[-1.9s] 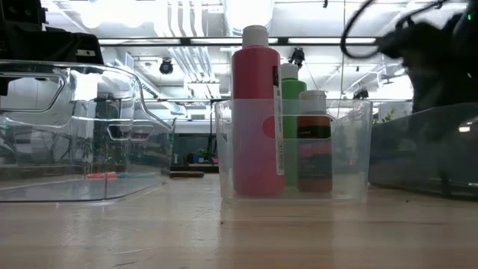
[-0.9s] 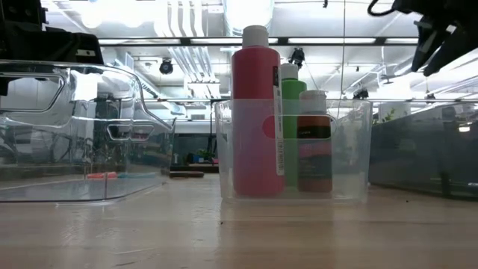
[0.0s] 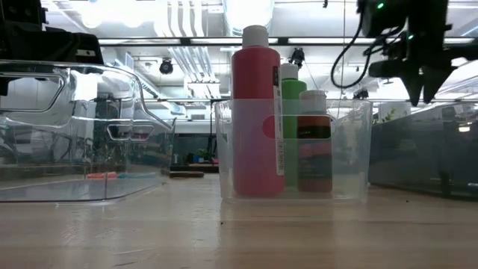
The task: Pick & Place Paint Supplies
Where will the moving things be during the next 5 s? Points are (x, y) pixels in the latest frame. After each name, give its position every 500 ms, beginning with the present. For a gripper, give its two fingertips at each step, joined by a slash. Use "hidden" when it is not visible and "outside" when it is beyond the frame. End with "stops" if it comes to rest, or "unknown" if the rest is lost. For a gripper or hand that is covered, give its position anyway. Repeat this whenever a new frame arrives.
robot's right gripper: (417, 105)/(427, 102) (418, 129)/(426, 126) (420, 152)/(427, 147) (430, 165)/(438, 161) (432, 169)/(440, 165) (439, 178)/(448, 175) (429, 177)/(438, 175) (426, 172)/(435, 169) (441, 181)/(451, 178) (405, 170)/(414, 170) (375, 156)/(383, 157)

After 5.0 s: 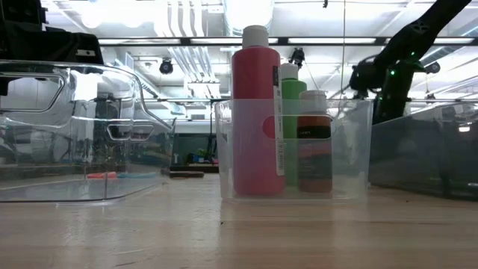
robot's right gripper: (375, 156)/(383, 157) (352, 153)/(358, 154) (345, 140)/(348, 140) (352, 154)/(351, 154) (350, 159)/(348, 159) (340, 159)/(337, 159) (345, 171)/(341, 170) (344, 174)/(341, 172) (343, 174)/(341, 173) (341, 174)/(338, 172) (338, 173)/(338, 173)

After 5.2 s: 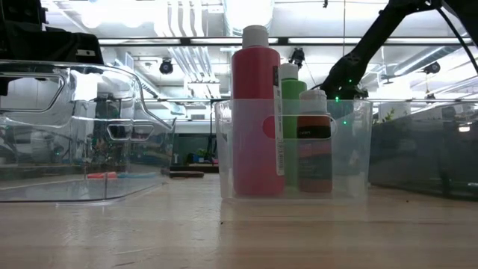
thin paintbrush: hidden hidden (336, 152) (326, 121) (326, 78) (334, 30) (370, 8) (422, 52) (443, 108) (450, 144) hidden
robot's right gripper: (338, 173)/(338, 173) (337, 171)/(336, 171) (332, 156)/(332, 156) (321, 125)/(321, 125) (300, 78)/(300, 78) (304, 29)/(304, 29) (327, 2)/(327, 3) (381, 51)/(381, 51) (413, 101)/(413, 102) (416, 130)/(417, 131) (417, 134)/(418, 134)

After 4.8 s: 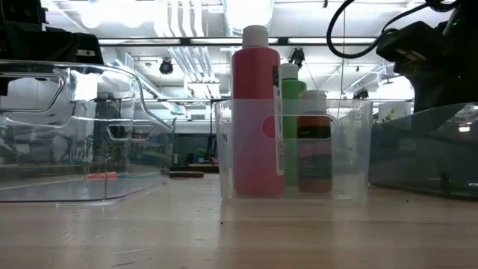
robot's right gripper: (417, 133)/(418, 133) (413, 133)/(413, 133) (405, 129)/(418, 136) (356, 68)/(363, 75) (349, 56)/(350, 58) (348, 55)/(348, 56) (338, 45)/(337, 46) (327, 39)/(326, 45) (336, 50)/(335, 56) (337, 63)/(339, 66) (337, 64)/(339, 67)

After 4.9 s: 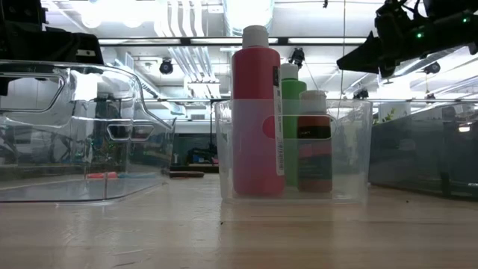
robot's left gripper: (79, 26)/(73, 25) (79, 26)/(73, 25) (79, 26)/(73, 25) (79, 26)/(73, 25) (77, 25)/(71, 23) (112, 39)/(110, 36) (128, 52)/(129, 49) (107, 83)/(110, 81) (90, 103)/(107, 97) (87, 131)/(107, 128) (84, 151)/(104, 150)

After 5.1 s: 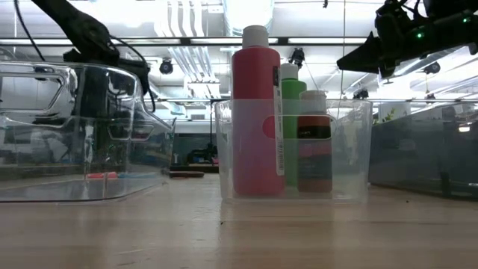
red-handled scissors: (106, 176) (106, 176) (106, 176) (107, 176) (121, 166) (142, 144) (155, 101) (145, 81) (91, 66) (78, 109) (88, 131)
robot's left gripper: (82, 155)/(101, 155) (76, 172)/(96, 171) (81, 170)/(92, 169) (89, 170)/(90, 169) (100, 166)/(101, 166) (129, 143)/(130, 143) (155, 98)/(155, 98) (130, 83)/(131, 83) (75, 60)/(76, 59) (54, 98)/(55, 98) (70, 120)/(71, 119)

